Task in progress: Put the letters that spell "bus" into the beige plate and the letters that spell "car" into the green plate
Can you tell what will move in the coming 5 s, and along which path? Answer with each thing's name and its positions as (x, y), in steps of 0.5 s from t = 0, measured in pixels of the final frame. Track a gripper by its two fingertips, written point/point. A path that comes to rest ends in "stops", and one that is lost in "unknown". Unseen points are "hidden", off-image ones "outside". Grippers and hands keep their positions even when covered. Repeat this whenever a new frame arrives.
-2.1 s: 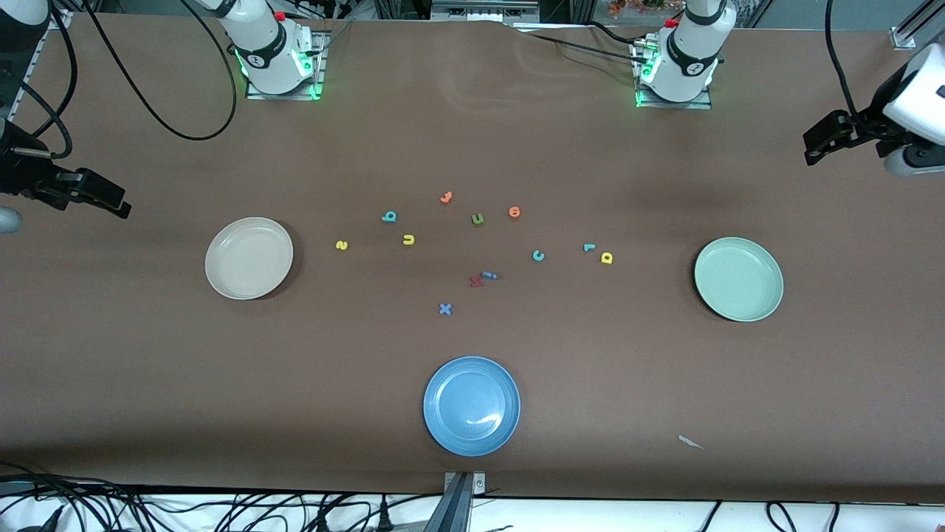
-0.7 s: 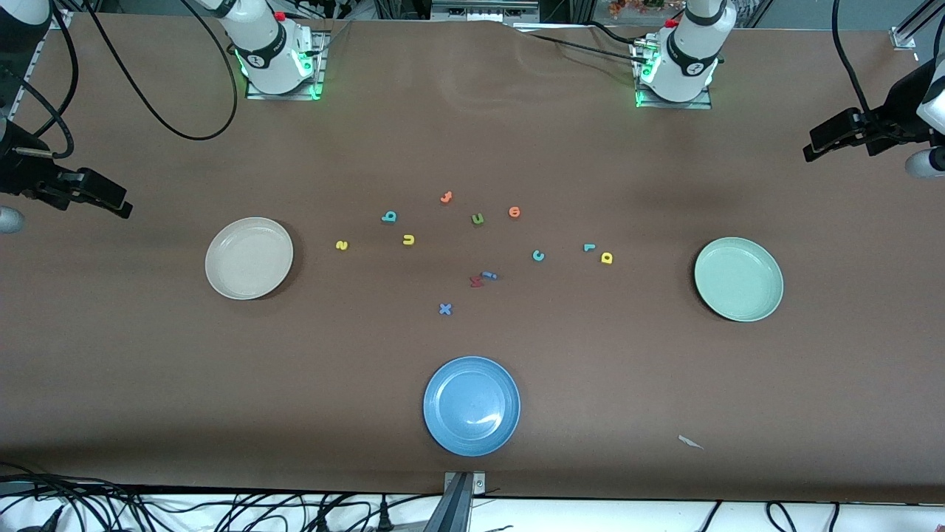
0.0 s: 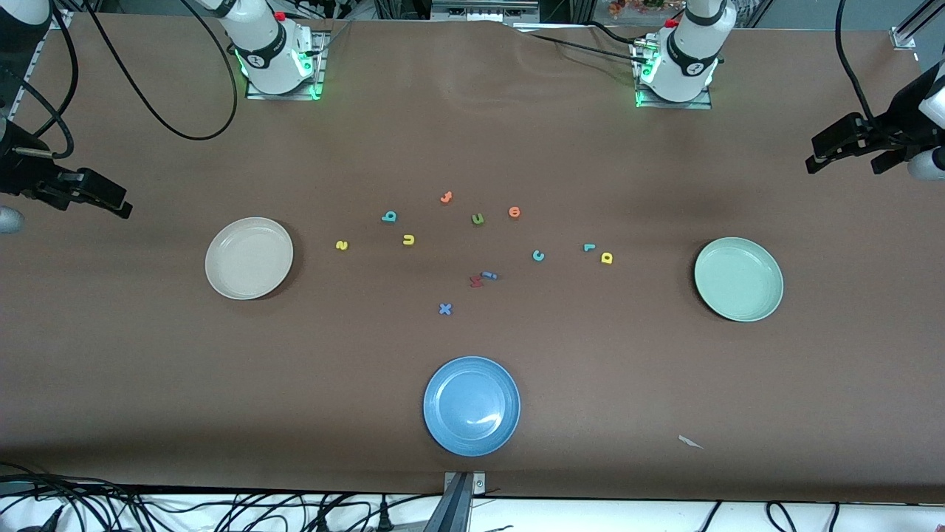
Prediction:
robot's right gripper: (70, 205)/(126, 213) (70, 205)/(126, 213) (70, 205)/(126, 213) (70, 205)/(126, 213) (70, 205)/(126, 213) (70, 205)/(126, 213) (70, 205)/(126, 213) (70, 205)/(126, 213) (71, 205)/(127, 213) (105, 203)/(158, 215) (226, 212)/(274, 225)

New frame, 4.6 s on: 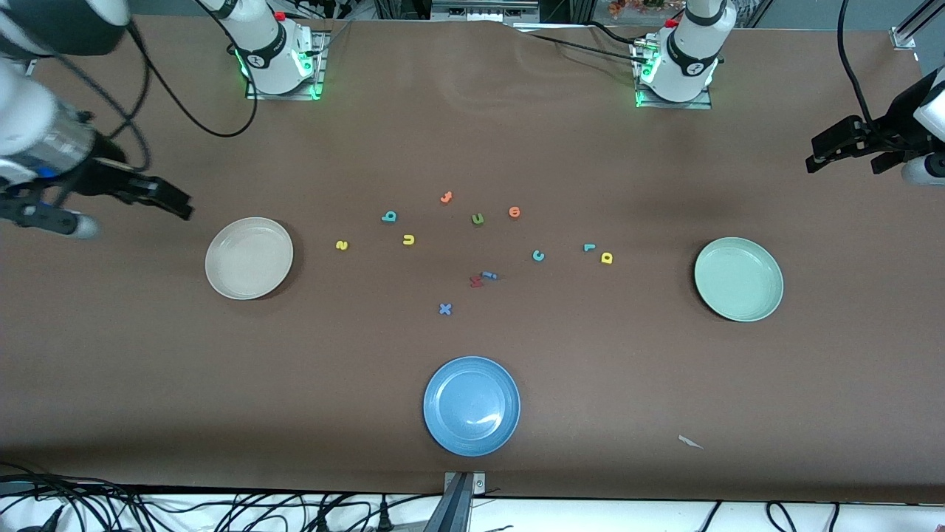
robot's left gripper: (810, 166)/(870, 167) (808, 166)/(868, 167) (796, 178)/(854, 179) (777, 193)/(831, 194) (718, 224)/(768, 229) (659, 254)/(703, 262) (614, 266)/(654, 273) (600, 268)/(637, 275) (592, 254)/(627, 261) stops
robot's right gripper: (135, 200)/(186, 214) (259, 218)/(305, 230) (314, 242)/(353, 250) (331, 245)/(368, 252) (337, 251)/(373, 256) (329, 247)/(364, 251) (329, 248)/(359, 251) (338, 250)/(350, 251) (334, 249)/(345, 251) (268, 233)/(280, 235) (219, 242)/(231, 241)

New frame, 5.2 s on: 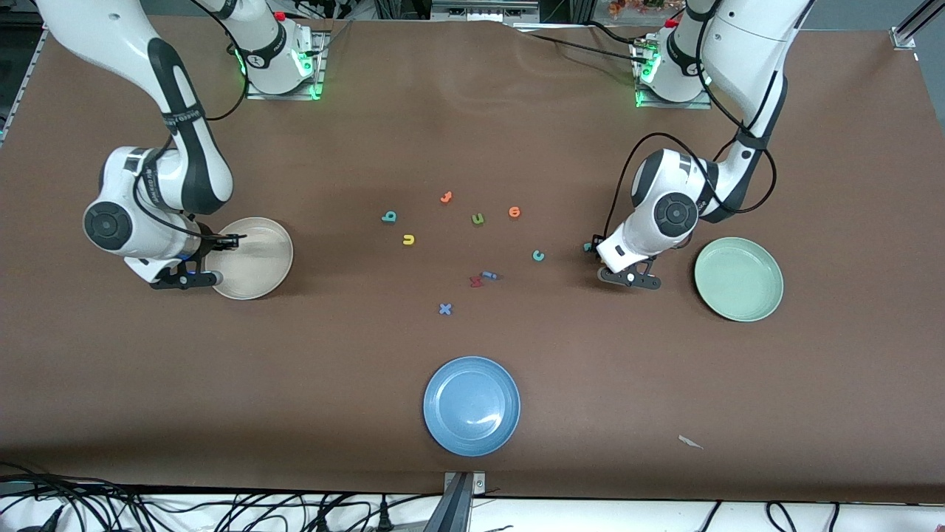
yellow letter a: hidden hidden hidden hidden (651, 264) (691, 272) (731, 280) (744, 282) stops
robot's left gripper: (598, 253)/(623, 258) (600, 253)/(619, 257) (602, 254)/(616, 257) (605, 256)/(615, 259) (664, 254)/(675, 257) (709, 254)/(723, 258) (691, 253)/(717, 261) (609, 247)/(636, 254) (581, 247)/(606, 253) stops
robot's right gripper: (219, 247)/(231, 246) (213, 246)/(243, 245) (237, 232)/(276, 234) (324, 215)/(361, 226) (365, 212)/(400, 223) (373, 208)/(406, 219) (376, 212)/(406, 222) (387, 217)/(397, 220) (373, 222)/(383, 227) (292, 214)/(304, 217) (245, 237)/(258, 237)

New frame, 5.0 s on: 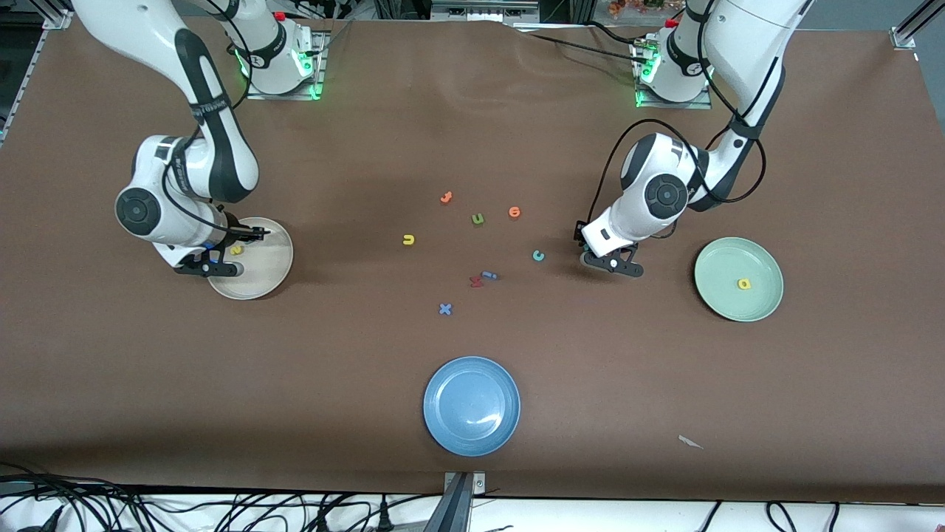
robot's left gripper: (581, 242)/(602, 248) (578, 240)/(598, 245) (579, 242)/(594, 247) (583, 244)/(588, 246) (645, 266)/(652, 269) (712, 257)/(720, 261) (696, 252)/(721, 264) (586, 242)/(611, 252) (535, 249)/(560, 259) (526, 251)/(550, 261) (529, 253)/(546, 260)
robot's right gripper: (245, 237)/(257, 238) (237, 237)/(264, 238) (274, 223)/(312, 231) (357, 223)/(392, 235) (384, 236)/(417, 247) (394, 235)/(421, 244) (396, 237)/(419, 244) (399, 237)/(418, 244) (406, 238)/(416, 242) (362, 232)/(373, 236) (258, 234)/(271, 236)

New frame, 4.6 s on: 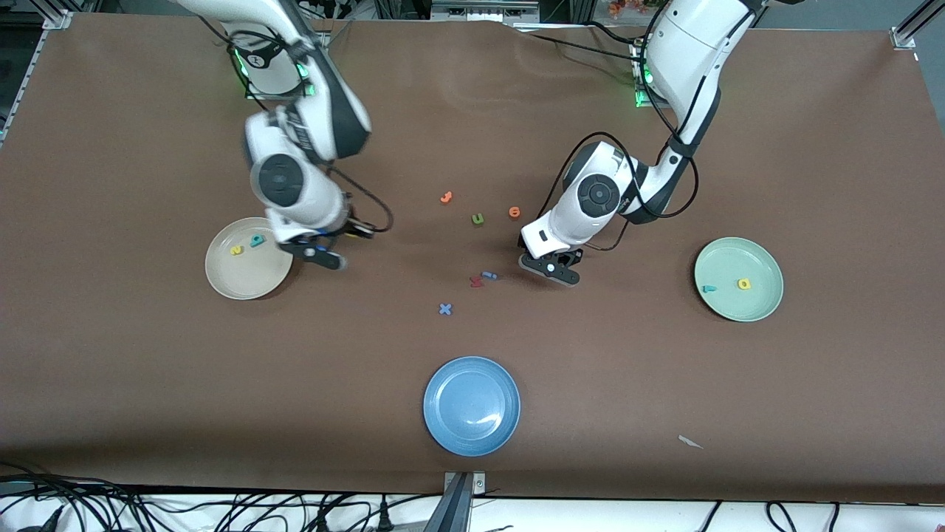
robot's left gripper: (526, 251)/(550, 261) (528, 253)/(546, 260) (528, 252)/(546, 260) (532, 254)/(547, 261) (548, 264)/(559, 269) (659, 280)/(671, 286) (743, 267)/(757, 274) (742, 260)/(777, 277) (762, 232)/(810, 255) (822, 171)/(885, 192) (831, 137)/(896, 146)
robot's right gripper: (347, 228)/(359, 232) (250, 237)/(263, 238) (249, 251)/(260, 251) (239, 251)/(267, 252) (187, 231)/(227, 231) (110, 214)/(162, 212) (69, 196)/(128, 196) (55, 199)/(117, 199) (32, 179)/(97, 179) (46, 187)/(110, 187) (47, 192)/(110, 191)

